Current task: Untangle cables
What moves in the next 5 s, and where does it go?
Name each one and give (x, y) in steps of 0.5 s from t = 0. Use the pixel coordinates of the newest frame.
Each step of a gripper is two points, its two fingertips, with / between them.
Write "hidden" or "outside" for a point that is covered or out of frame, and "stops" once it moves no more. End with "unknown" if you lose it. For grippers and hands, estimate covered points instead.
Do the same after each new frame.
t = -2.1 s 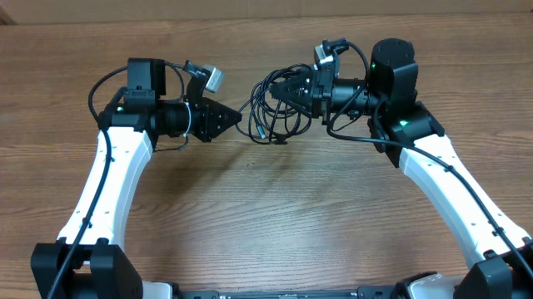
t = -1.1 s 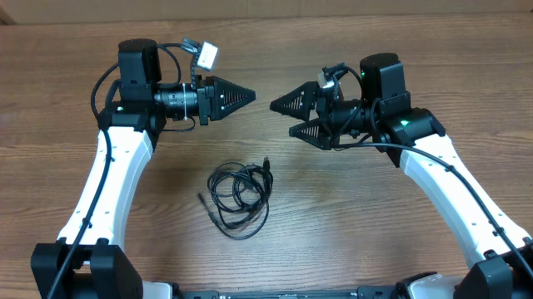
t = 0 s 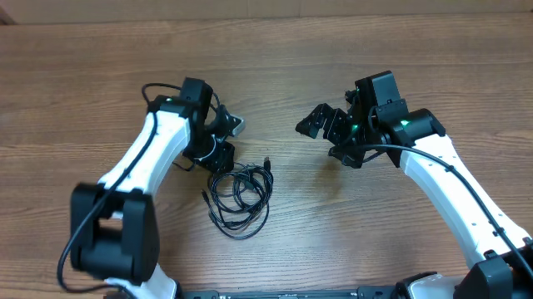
tangled black cable bundle: (241, 196) (241, 196) (240, 194) (241, 194) (245, 192) (254, 168) (259, 122) (264, 122) (276, 135) (281, 134) (285, 133)
robot's left gripper: (224, 167)/(231, 170) (224, 171)/(233, 175) (226, 164)/(233, 170) (232, 159)/(238, 166) (235, 161)/(237, 164) (244, 165)/(245, 165) (253, 92)/(253, 92) (252, 92)/(253, 92) (268, 102)/(268, 102) (274, 104)/(274, 104) (275, 104)/(275, 103)
robot's right gripper: (300, 130)/(330, 151) (301, 130)/(331, 151) (301, 130)/(332, 151) (302, 130)/(332, 150) (302, 130)/(332, 150) (302, 130)/(333, 150) (300, 132)/(331, 151) (281, 129)/(307, 126) (277, 132)/(293, 120) (280, 134)/(288, 125) (286, 133)/(286, 132)

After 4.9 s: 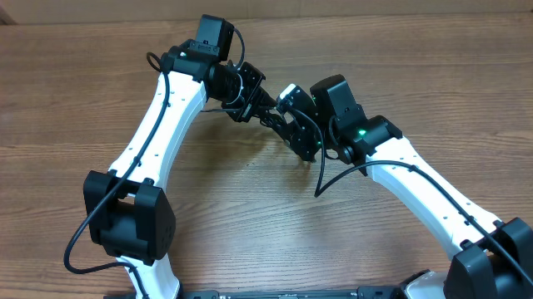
tangled black cable bundle: (285, 133) (285, 135) (286, 140) (280, 145) (266, 150) (261, 154) stops
robot's left gripper: (276, 104)/(276, 103) (268, 105)/(268, 105) (261, 110)/(261, 110) (252, 114)/(252, 114) (241, 120)/(241, 119) (241, 119)/(241, 119) (241, 117)/(242, 116) stops
robot's right gripper: (284, 134)/(287, 131) (281, 134)/(281, 134) (279, 130)/(279, 130) (274, 125)/(274, 125) (265, 106)/(265, 106) (278, 134)/(285, 128) (279, 146)/(288, 138) (266, 157)/(273, 147) (264, 152)/(268, 146) (261, 153)/(268, 144) (260, 148)/(262, 144)

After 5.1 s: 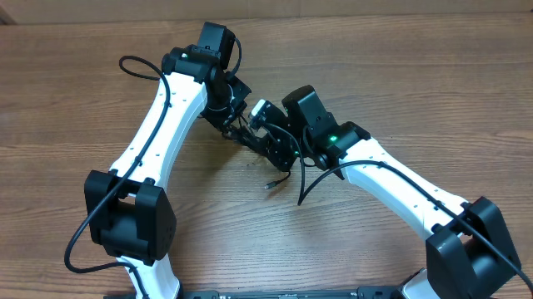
tangled black cable bundle: (260, 149) (263, 154) (259, 154) (254, 153) (252, 153) (252, 153) (253, 152) (257, 153) (264, 157) (267, 160) (269, 163)
robot's left gripper: (239, 113)/(240, 113) (238, 114)/(238, 114) (236, 114)/(237, 114) (236, 114)/(236, 114) (236, 114)/(236, 114) (236, 114)/(236, 114) (236, 114)/(236, 114) (236, 114)/(236, 114) (236, 115)/(236, 114) (236, 115)/(236, 115) (224, 122)/(245, 105)
robot's right gripper: (260, 146)/(260, 146) (262, 145)/(262, 144) (271, 131)/(271, 131) (278, 148)/(291, 133) (270, 150)/(282, 136) (264, 152)/(276, 138) (264, 154)/(271, 146) (266, 149)/(266, 149) (262, 143)/(262, 143) (263, 136)/(263, 136) (263, 137)/(263, 137)

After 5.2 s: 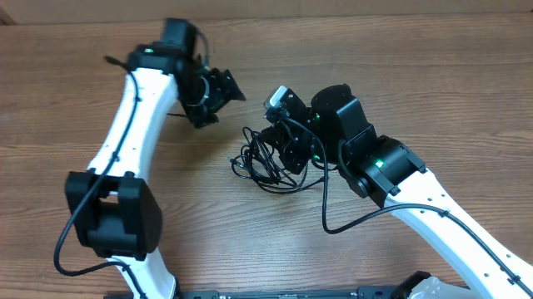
tangled black cable bundle: (270, 164) (276, 169) (276, 167) (276, 167) (276, 167) (276, 167) (275, 167) (273, 168) (271, 168) (271, 167) (292, 137)
robot's left gripper: (218, 118)/(243, 96) (234, 124)/(261, 97) (212, 128)/(242, 102) (202, 128)/(233, 103) stops
robot's right gripper: (263, 135)/(263, 135) (259, 130)/(259, 130) (281, 139)/(294, 128) (293, 125)/(310, 111) (301, 124)/(319, 111) (298, 132)/(316, 118) (289, 138)/(306, 123) (289, 139)/(305, 126) (287, 138)/(291, 134) (289, 138)/(289, 138) (292, 101)/(292, 101)

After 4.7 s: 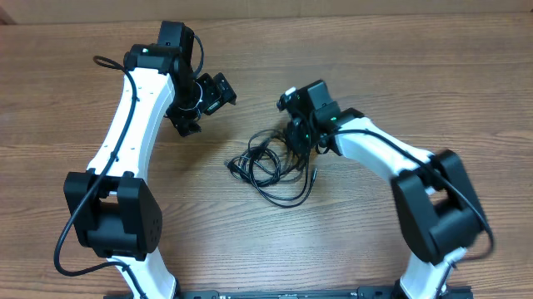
tangled black cable bundle: (272, 166) (306, 118) (277, 137) (278, 141) (288, 141) (277, 135) (269, 133) (270, 138) stops
robot's left gripper: (201, 128)/(233, 103) (201, 128)/(233, 103) (201, 128)/(233, 103) (225, 122)/(254, 97) (249, 125)/(281, 106) (235, 124)/(270, 108) (208, 128)/(245, 112) (198, 129)/(236, 114) (191, 126)/(229, 113) (194, 120)/(234, 115) (203, 111)/(242, 111)
robot's right gripper: (290, 129)/(290, 129) (291, 96)/(291, 96) (278, 101)/(278, 101) (277, 99)/(277, 99) (272, 94)/(272, 94) (269, 82)/(269, 82) (281, 79)/(284, 78) (290, 107)/(331, 101) (288, 125)/(327, 121) (288, 132)/(326, 132) (296, 129)/(333, 135)

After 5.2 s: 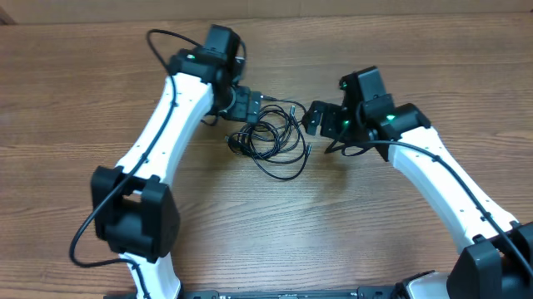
tangled black cable bundle: (270, 138) (270, 138) (269, 132) (274, 135) (280, 137) (286, 139) (288, 140) (287, 140) stops
robot's left gripper: (215, 112)/(254, 115) (223, 126)/(259, 131) (238, 114)/(249, 116) (233, 118)/(252, 123) (245, 124)/(259, 130) (253, 124)/(266, 132) (260, 122)/(275, 132) (258, 123)/(275, 134) (262, 126)/(271, 132) (266, 129)/(269, 131) (266, 130)/(266, 131)
robot's right gripper: (307, 122)/(343, 131) (320, 115)/(355, 127) stops

